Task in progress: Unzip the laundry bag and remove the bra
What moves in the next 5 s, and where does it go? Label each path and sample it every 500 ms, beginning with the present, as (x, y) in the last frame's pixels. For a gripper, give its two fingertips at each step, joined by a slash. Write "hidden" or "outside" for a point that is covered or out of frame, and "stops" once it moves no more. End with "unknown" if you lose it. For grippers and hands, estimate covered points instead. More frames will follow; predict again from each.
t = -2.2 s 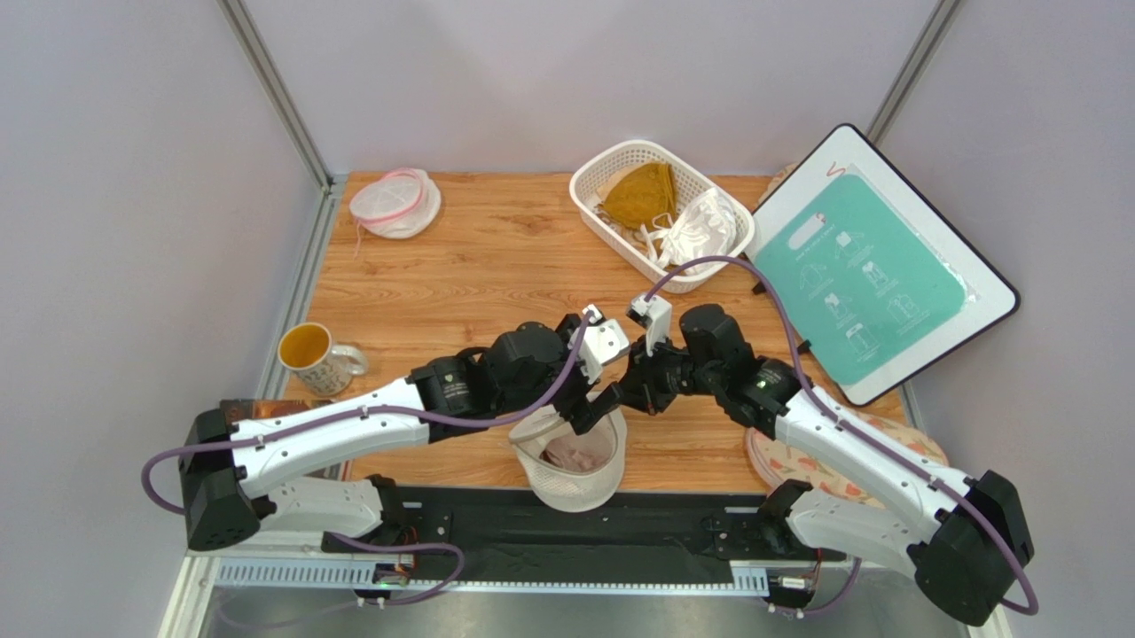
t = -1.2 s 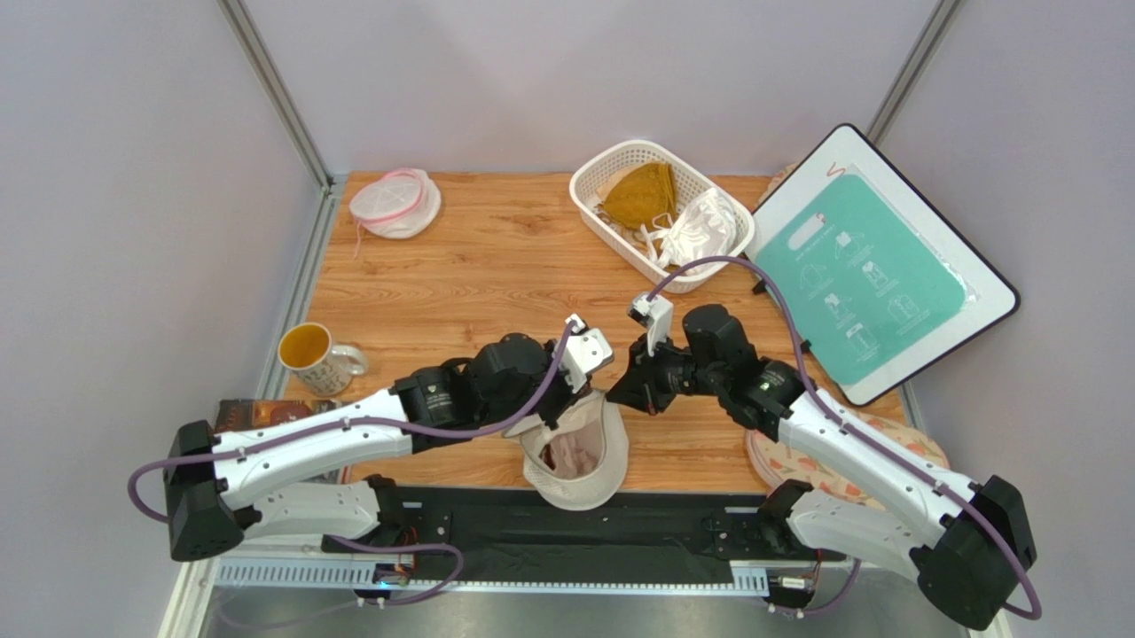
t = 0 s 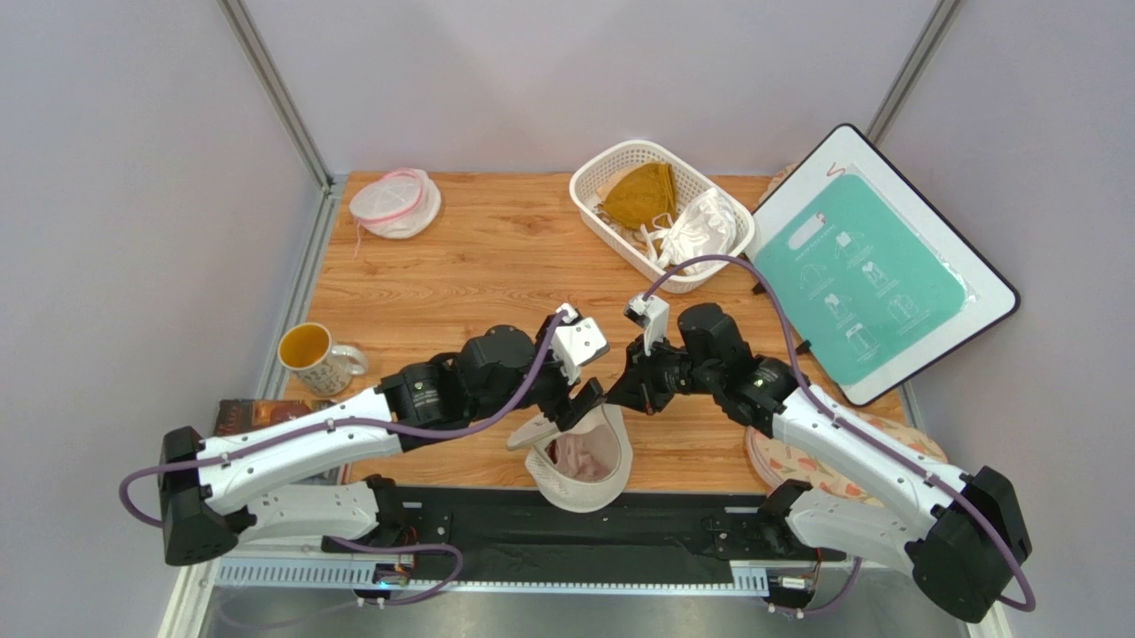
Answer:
robot's left gripper: (583, 359)/(606, 398) (597, 379)/(616, 415) (601, 399)/(601, 399) (588, 390)/(588, 390) (574, 389)/(574, 389) (570, 386)/(570, 386) (562, 360)/(586, 398) (593, 371)/(614, 414) (587, 390)/(599, 412) (581, 402)/(581, 402) (568, 403)/(568, 403)

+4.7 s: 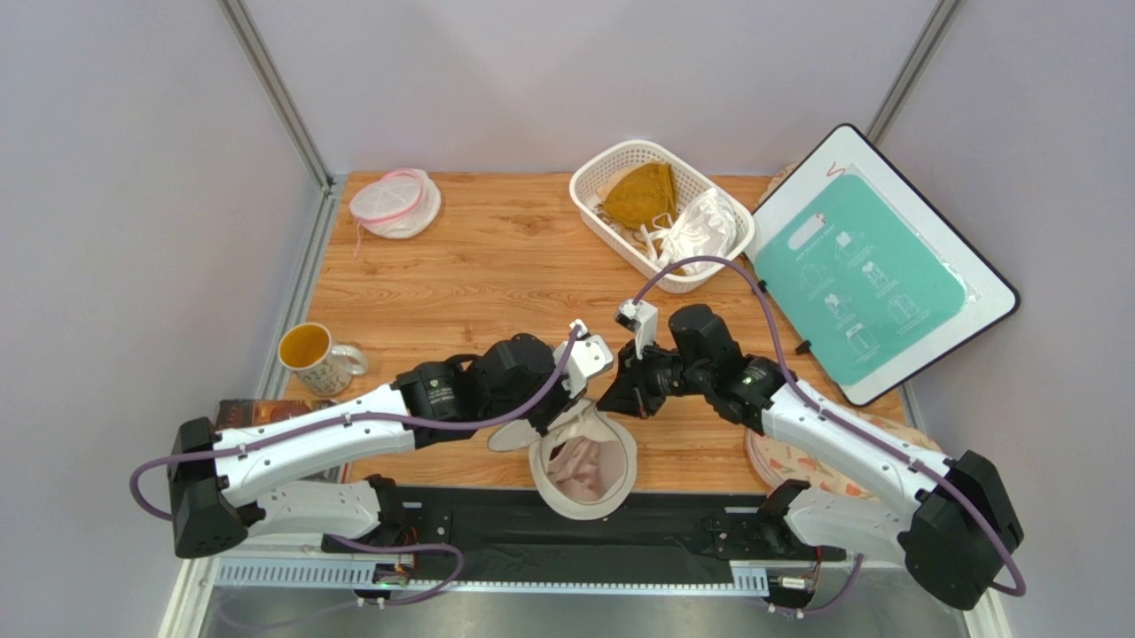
white mesh laundry bag: (576, 455) (574, 455) (572, 455) (571, 452) (570, 440) (569, 421) (569, 410) stops
pink satin bra: (580, 466) (577, 465) (576, 464) (578, 464) (584, 458) (588, 442) (590, 431) (588, 425) stops
robot's left gripper: (576, 401)/(576, 401) (565, 403)/(565, 403) (560, 398)/(560, 398) (556, 398)/(556, 398) (562, 369)/(562, 369) (556, 348)/(556, 348) (557, 331)/(557, 331) (553, 333)/(553, 333) stops
robot's right gripper: (601, 403)/(602, 402) (589, 402)/(590, 402) (585, 403)/(585, 402) (578, 400)/(578, 400) (596, 407)/(618, 390) (630, 357)/(662, 337) (565, 413)/(592, 389) (571, 414)/(597, 399) (558, 425)/(584, 412) (554, 439)/(571, 429) (572, 420)/(572, 419)

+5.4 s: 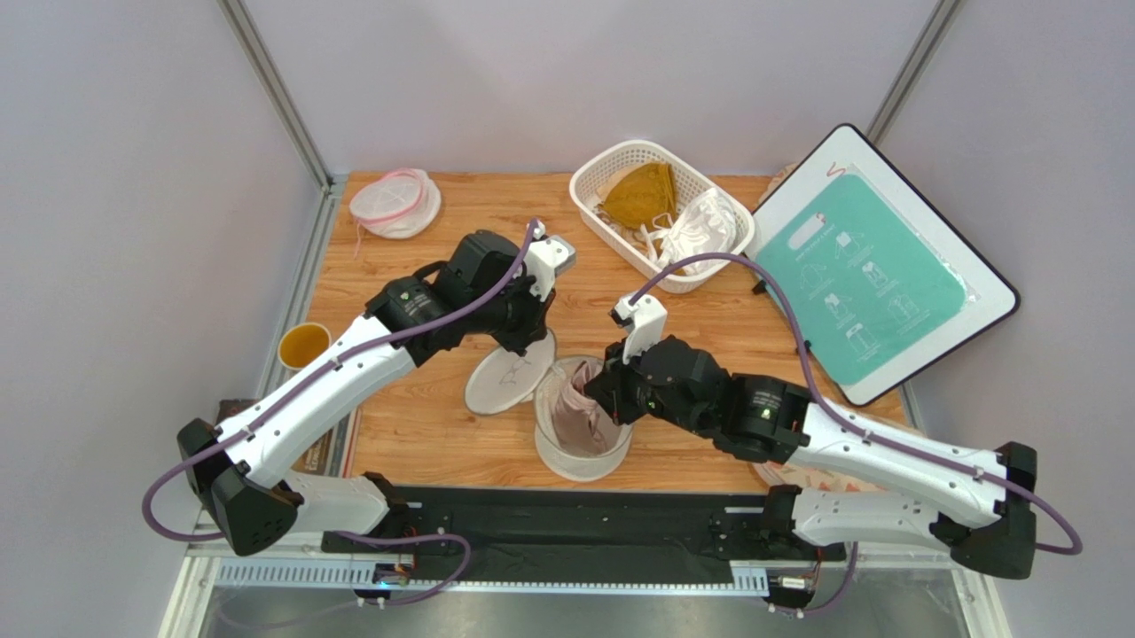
pink satin bra: (582, 408) (594, 357) (665, 241) (689, 186) (671, 194) (655, 213) (645, 214) stops
robot's left gripper: (545, 333)/(545, 333) (542, 331)/(542, 331) (541, 331)/(541, 331) (541, 332)/(541, 332) (540, 330)/(540, 330) (538, 332)/(538, 332) (531, 320)/(531, 320) (535, 331)/(535, 331) (539, 315)/(539, 315) (546, 315)/(546, 315) (571, 291)/(600, 301)
robot's right gripper: (589, 386)/(590, 386) (612, 318)/(613, 318) (701, 160)/(702, 160) (716, 127)/(717, 127) (686, 153)/(689, 154) (683, 153)/(724, 165) (678, 214)/(724, 220) (637, 338)/(678, 331) (627, 377)/(661, 374) (615, 379)/(629, 378) (612, 394)/(613, 393)

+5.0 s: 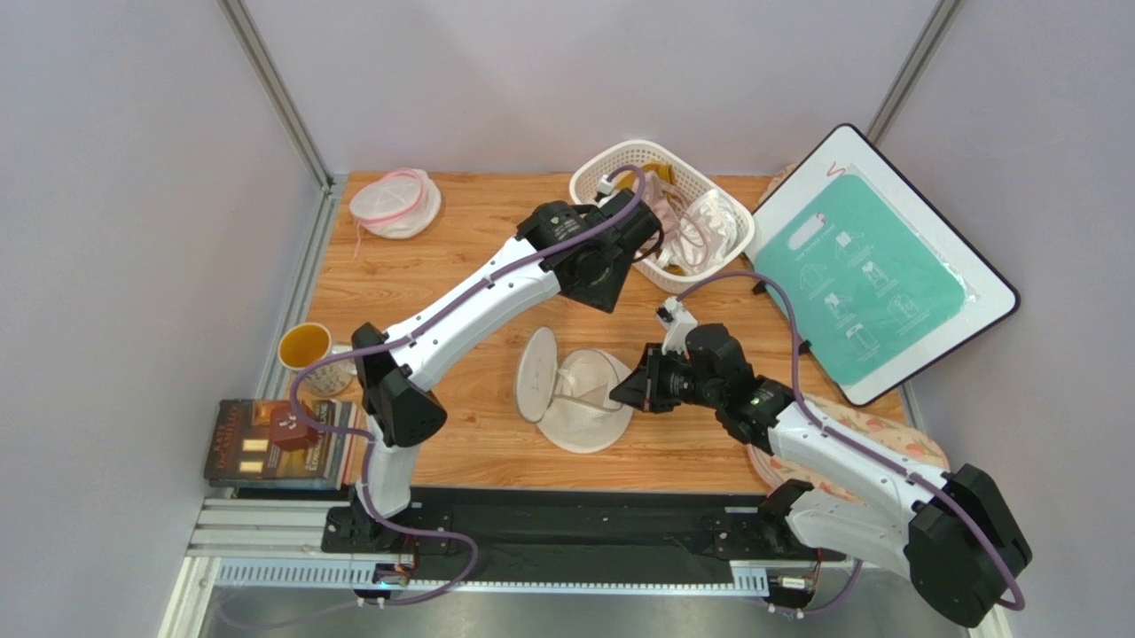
white mesh laundry bag: (578, 393) (561, 392) (560, 392) (560, 392) (564, 391) (567, 384) (559, 372) (559, 373) (566, 376) (579, 399) (586, 415)
robot's left gripper: (571, 291)/(600, 301) (502, 338)/(544, 348) (458, 382)/(491, 375) (459, 378)/(487, 370) (479, 378)/(492, 374) (485, 375)/(485, 375) (479, 307)/(479, 307) (499, 305)/(499, 305) (540, 326)/(540, 326) (574, 369)/(574, 369) (584, 384)/(600, 408)
robot's right gripper: (612, 394)/(613, 393) (616, 388)/(616, 388) (616, 389)/(616, 389) (618, 389)/(618, 389) (620, 391)/(620, 391) (619, 393)/(620, 393) (609, 384)/(610, 384) (591, 364)/(631, 359) (632, 351)/(679, 352) (647, 356)/(696, 359) (661, 357)/(710, 363)

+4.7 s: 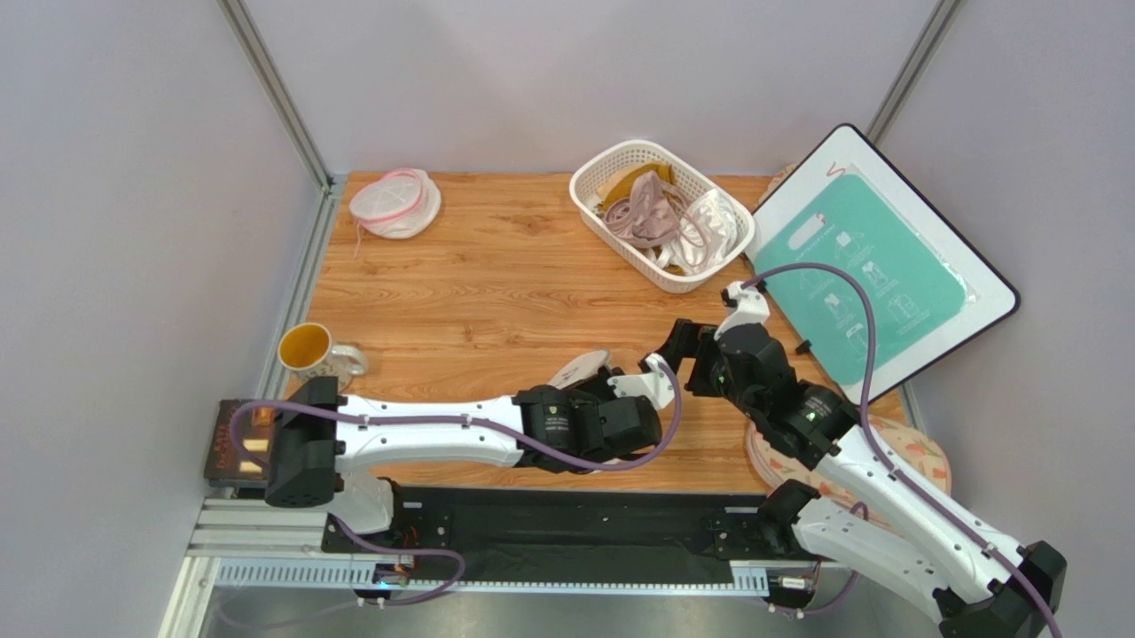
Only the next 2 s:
robot's left gripper: (583, 382)/(583, 382) (582, 387)/(603, 416) (547, 362)/(591, 401) (412, 329)/(463, 327) (394, 344)/(446, 345)
robot's right gripper: (651, 358)/(700, 362) (664, 359)/(714, 365) (671, 357)/(722, 362) (692, 357)/(744, 363) (711, 353)/(766, 358)

